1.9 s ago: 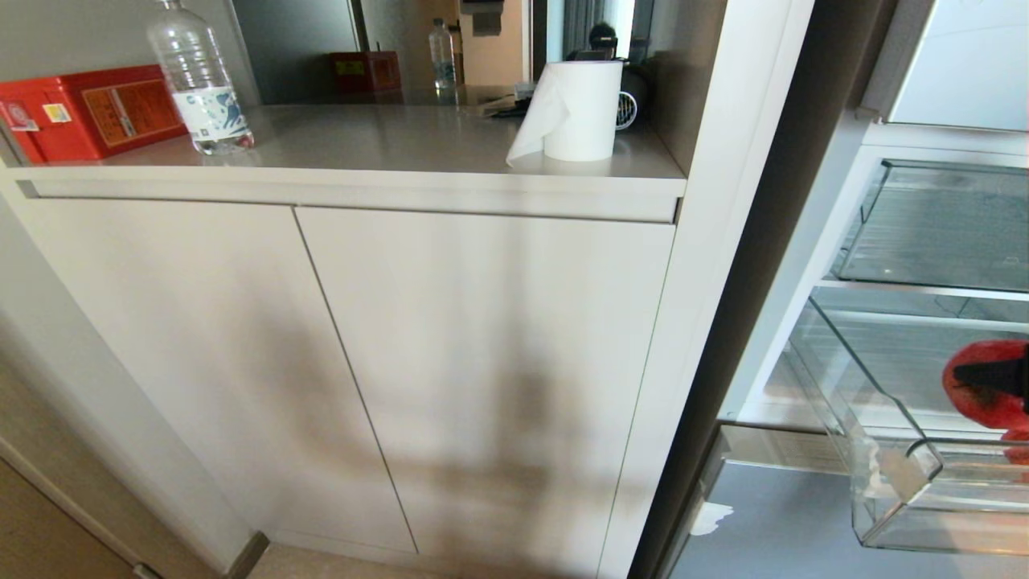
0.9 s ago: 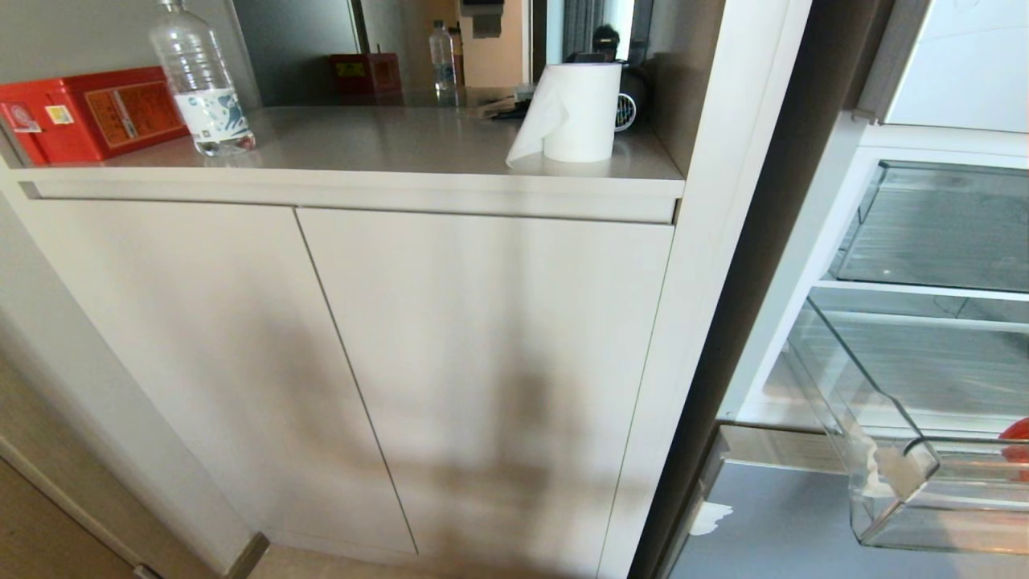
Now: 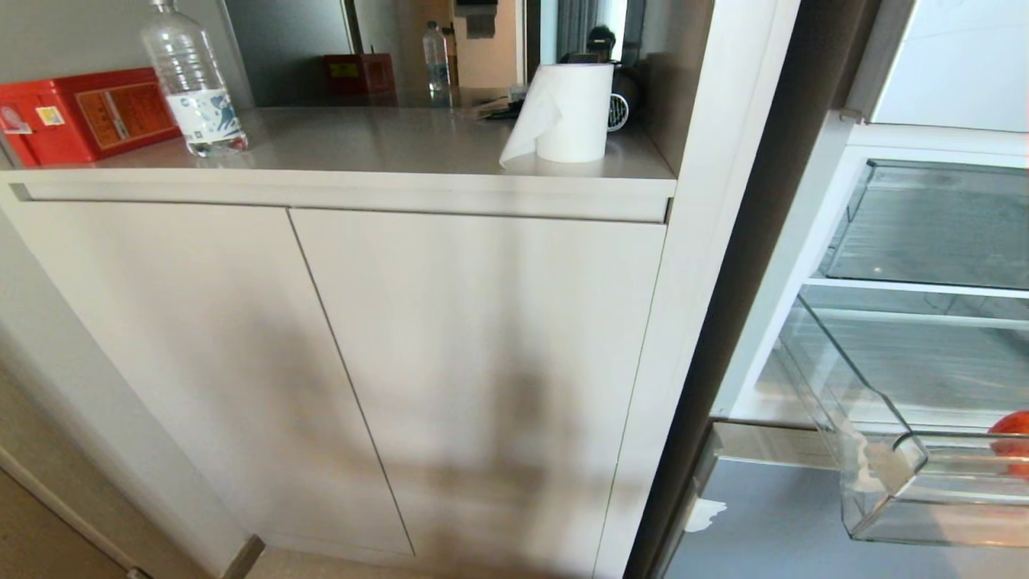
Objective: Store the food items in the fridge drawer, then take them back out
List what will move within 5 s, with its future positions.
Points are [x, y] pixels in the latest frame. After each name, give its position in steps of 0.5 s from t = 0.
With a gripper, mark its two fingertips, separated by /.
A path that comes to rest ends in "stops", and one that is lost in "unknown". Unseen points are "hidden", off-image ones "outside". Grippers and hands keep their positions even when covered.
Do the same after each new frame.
red bell pepper: [1023, 445] [864, 379] [719, 347] [577, 325] [543, 318] stops
clear plastic fridge drawer: [961, 409] [832, 362] [685, 341] [534, 326] [498, 322] stops

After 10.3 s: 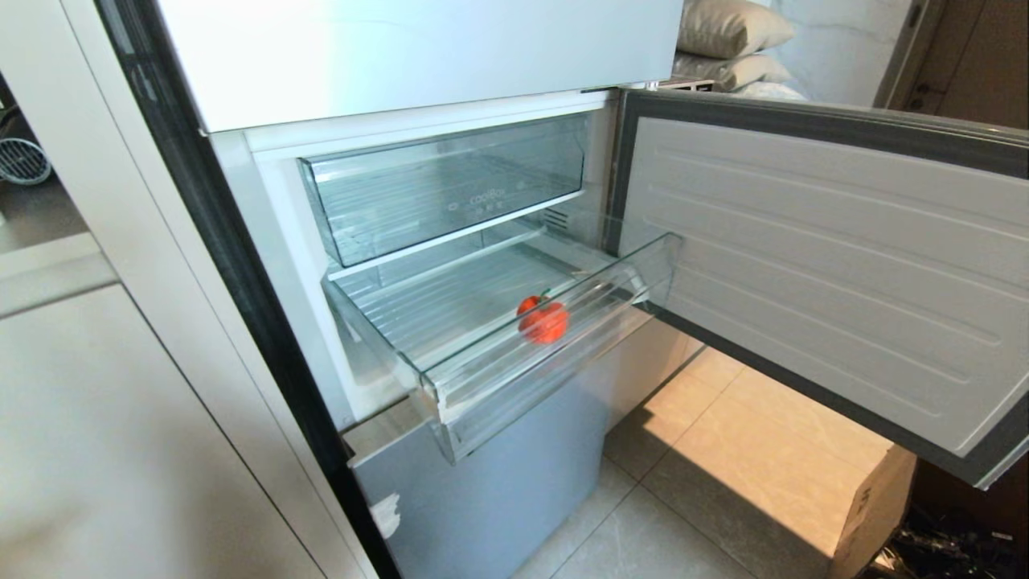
red bell pepper: [543, 318] [639, 332] [734, 346] [797, 355] [797, 355] [797, 355] [797, 355] [797, 355] [804, 361] [813, 361] [871, 343]
clear plastic fridge drawer: [498, 322] [602, 331] [706, 341] [775, 347] [775, 347] [775, 347] [775, 347] [775, 347] [781, 353] stops
robot's right gripper: outside outside outside outside [994, 289]/[997, 289] [842, 292]/[853, 292] [775, 298]/[824, 299] [756, 322]/[819, 321] [751, 348]/[819, 347] [760, 351]/[820, 350] [769, 330]/[816, 331]

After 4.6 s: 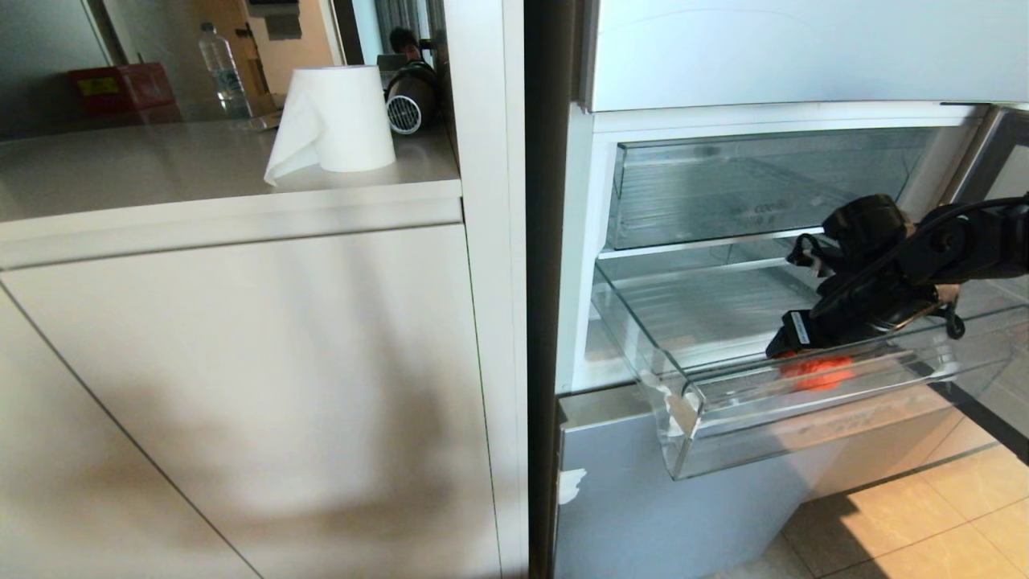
red bell pepper: [815, 360] [885, 338] [955, 316] [1021, 296] hidden hidden hidden hidden hidden hidden hidden
clear plastic fridge drawer: [781, 354] [781, 354] [781, 354] [781, 354] [781, 354] [781, 354] [744, 349] [652, 336] [559, 323] [506, 327] [460, 330]
robot's right gripper: [765, 349]/[818, 349] [769, 316]/[815, 319] [820, 255]/[874, 260] [998, 265]/outside outside outside outside outside outside outside outside

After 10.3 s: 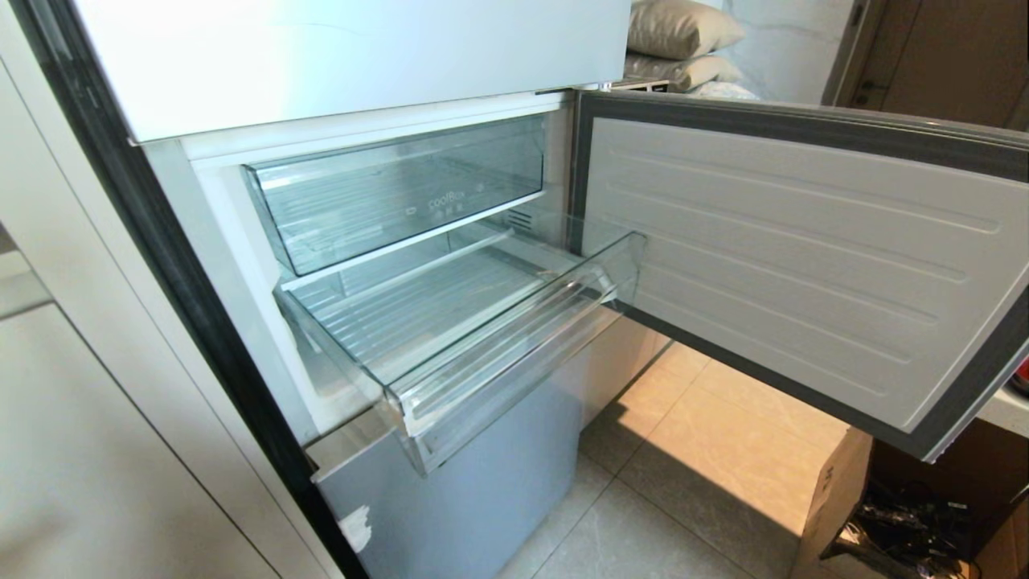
clear plastic fridge drawer: [460, 330] [460, 330] [468, 328] [516, 329] [620, 335] [725, 341] [730, 340] [726, 334] [709, 314] [694, 298] [693, 296]
robot's right gripper: outside outside outside outside outside outside [980, 517]/[982, 517] [837, 394]/[838, 394] [747, 350]/[748, 350] [706, 320]/[707, 320] [707, 350]/[708, 351]

